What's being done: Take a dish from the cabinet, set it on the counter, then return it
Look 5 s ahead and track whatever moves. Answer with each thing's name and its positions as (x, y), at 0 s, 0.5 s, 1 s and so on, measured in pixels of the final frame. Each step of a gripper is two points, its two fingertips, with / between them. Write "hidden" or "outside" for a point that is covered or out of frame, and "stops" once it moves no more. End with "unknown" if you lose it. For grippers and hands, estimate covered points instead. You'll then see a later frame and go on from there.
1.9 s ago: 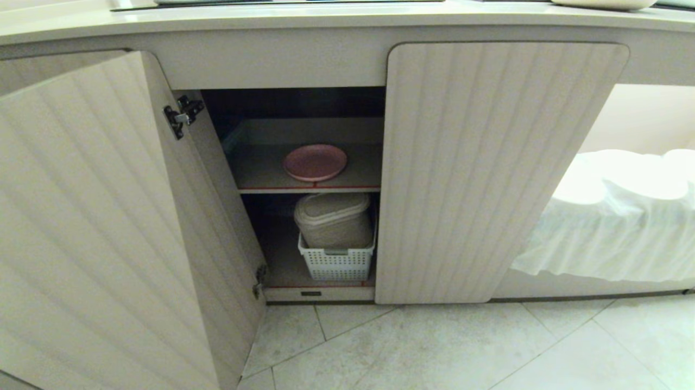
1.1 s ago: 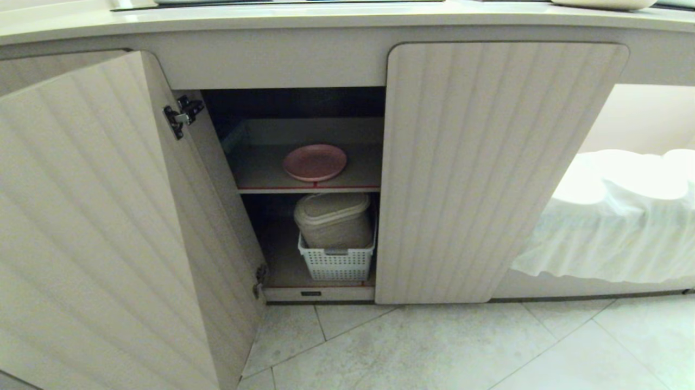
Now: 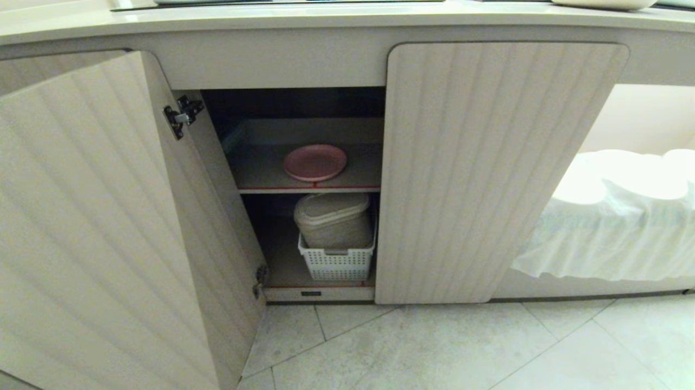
pink plate: (315, 163) (315, 163) (315, 163) (315, 163) (307, 163) (285, 163) (271, 163) (273, 163) (272, 165) (268, 174) (258, 196)

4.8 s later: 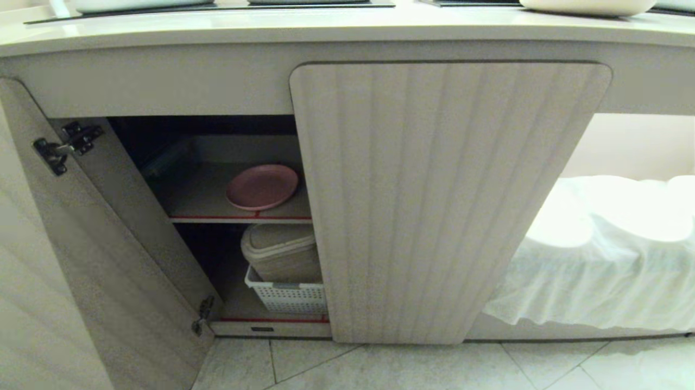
pink plate: (263, 186) (254, 206) (249, 215) stops
robot's left gripper: outside outside outside outside outside outside outside (103, 370)/(106, 371) (121, 355)/(123, 355) (136, 357)/(138, 358) (169, 319)/(171, 319)

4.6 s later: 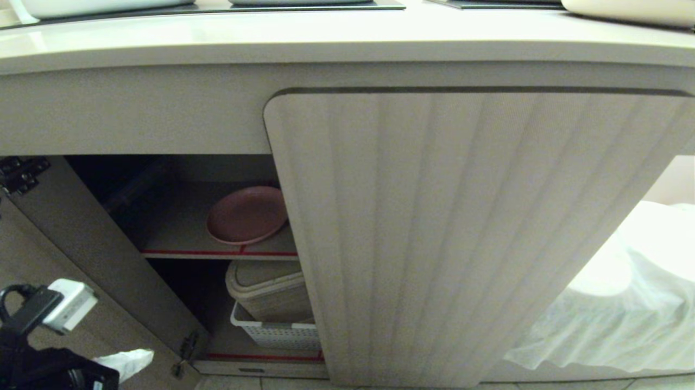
robot's left gripper: (142, 349)/(144, 350) (173, 314)/(175, 314) (180, 301)/(182, 301) (191, 277)/(193, 277) (195, 258)/(197, 257) (194, 259)/(196, 258) (199, 254)/(201, 253) (191, 255)/(211, 243) (182, 255)/(218, 235) (180, 250)/(220, 227) (182, 257)/(224, 233)

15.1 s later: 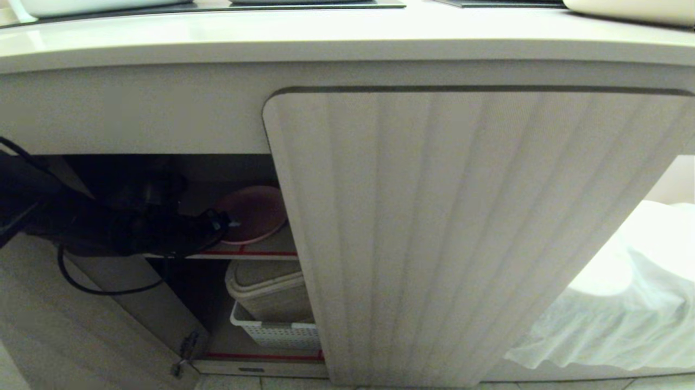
pink plate: (249, 215) (249, 215) (249, 215) (251, 216) (260, 224) (257, 225) (251, 224) (247, 233) (244, 241) (240, 249) (235, 261)
robot's left gripper: (195, 247)/(231, 222) (195, 247)/(232, 222) (196, 247)/(230, 223) (209, 238)/(216, 234) (212, 237)/(214, 236) (210, 239)/(211, 238) (203, 238)/(204, 237) (196, 249)/(198, 247) (192, 252)/(194, 251) (186, 262)/(187, 261) (178, 278)/(180, 277)

